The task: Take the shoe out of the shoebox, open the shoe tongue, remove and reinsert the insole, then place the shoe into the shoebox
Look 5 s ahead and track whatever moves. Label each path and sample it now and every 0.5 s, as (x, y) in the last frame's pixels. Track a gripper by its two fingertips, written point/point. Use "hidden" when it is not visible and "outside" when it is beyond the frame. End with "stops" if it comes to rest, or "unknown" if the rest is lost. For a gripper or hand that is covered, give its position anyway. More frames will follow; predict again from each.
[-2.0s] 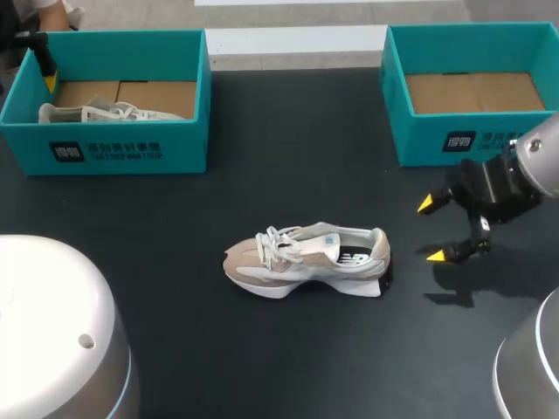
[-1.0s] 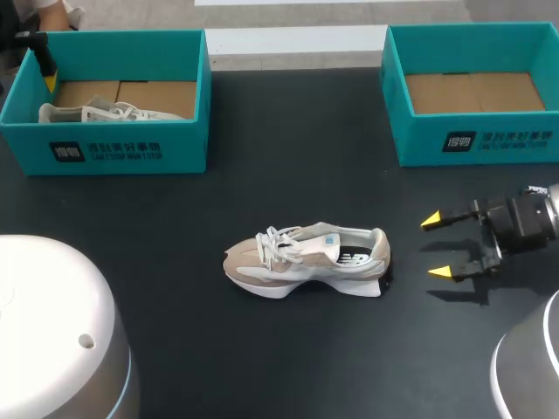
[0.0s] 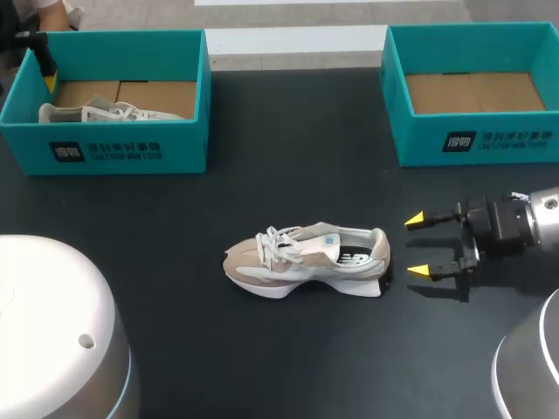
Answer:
robot's left gripper: (50, 93)/(3, 97) (50, 93)/(3, 97) (50, 93)/(3, 97) (50, 93)/(3, 97) (50, 93)/(3, 97) (50, 93)/(3, 97) (50, 93)/(3, 97) (52, 89)/(4, 94) (70, 66)/(21, 83) (67, 64)/(33, 93) (103, 71)/(93, 106)
robot's right gripper: (410, 274)/(407, 234) (388, 282)/(386, 243) (368, 287)/(367, 248) (357, 291)/(355, 253) (352, 288)/(349, 253) (358, 287)/(353, 252) stops

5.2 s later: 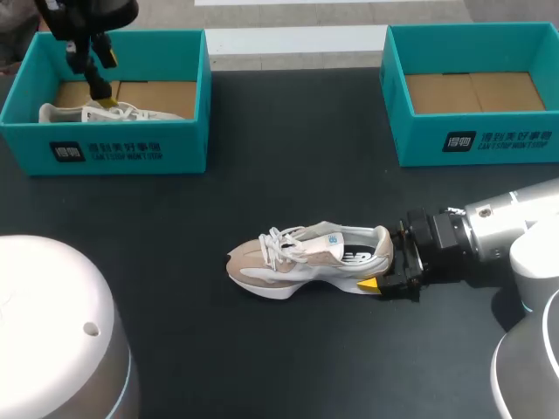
robot's left gripper: (113, 74)/(114, 109) (141, 94)/(167, 118) (140, 96)/(167, 118) (172, 134)/(217, 143) (197, 172)/(250, 171) (198, 182)/(251, 183) (242, 209)/(295, 209) (272, 218)/(325, 223) (290, 219)/(342, 227) (294, 227)/(343, 234) (302, 238)/(348, 244)

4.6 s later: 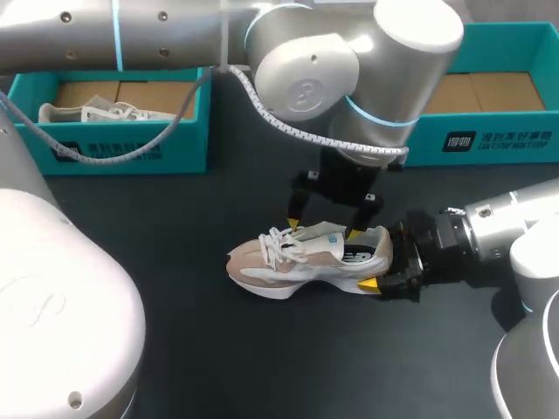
robot's left gripper: (296, 228)/(344, 236) (303, 239)/(348, 246) (296, 246)/(339, 255) (288, 244)/(313, 249) (271, 244)/(273, 244) (250, 261)/(252, 261) (217, 267)/(235, 268) (209, 244)/(246, 247) (230, 196)/(280, 208) (277, 168)/(315, 189) (308, 174)/(311, 179)

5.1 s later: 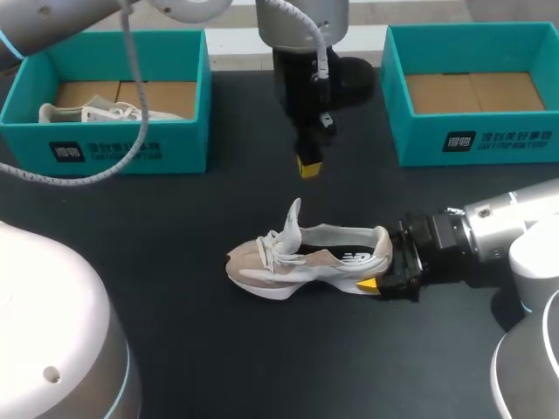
robot's left gripper: (309, 177)/(310, 178) (325, 189)/(325, 189) (342, 228)/(342, 228) (353, 247)/(353, 248) (355, 248)/(355, 248) (339, 258)/(339, 259) (337, 270)/(337, 271) (338, 268)/(337, 275) (338, 265)/(337, 279) (333, 270)/(333, 272) (329, 255)/(329, 256)

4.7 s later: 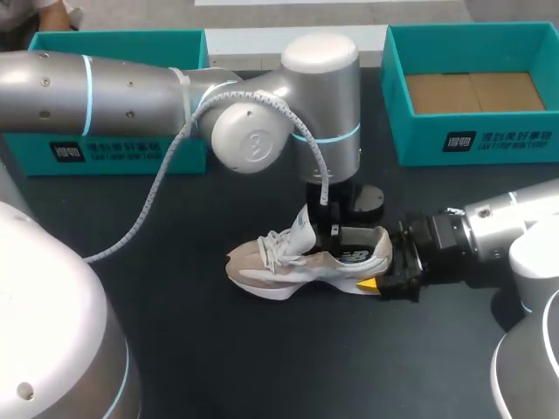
blue and black insole: (313, 258) (318, 249) (324, 241) (329, 235) stops
robot's left gripper: (333, 264)/(333, 265) (324, 250)/(324, 251) (329, 227)/(329, 228) (347, 225)/(347, 226) (355, 222)/(351, 237) (355, 204)/(351, 232) (352, 205)/(349, 234) (352, 205)/(349, 234) (360, 207)/(361, 247) (356, 209)/(361, 253) (358, 211)/(363, 257)

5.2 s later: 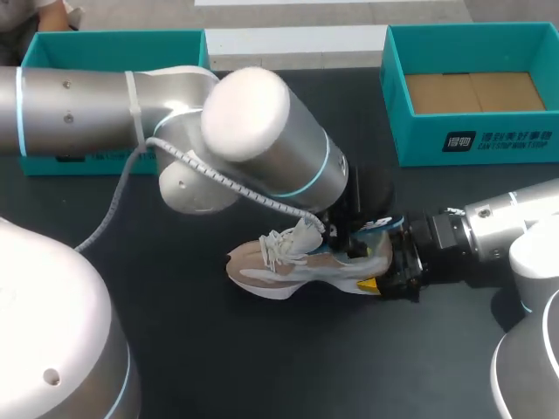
blue and black insole: (332, 237) (332, 237) (332, 237) (332, 237) (344, 232) (361, 208) (380, 180) (398, 151) (401, 146) (397, 149) (388, 153)
robot's left gripper: (360, 204)/(364, 251) (358, 207)/(365, 256) (360, 218)/(364, 242) (355, 226)/(358, 242) (365, 235)/(366, 238) (388, 212)/(388, 215) (418, 174)/(419, 176) (424, 137)/(425, 138) (422, 135)/(423, 136) (422, 112)/(423, 112) (395, 113)/(395, 112)

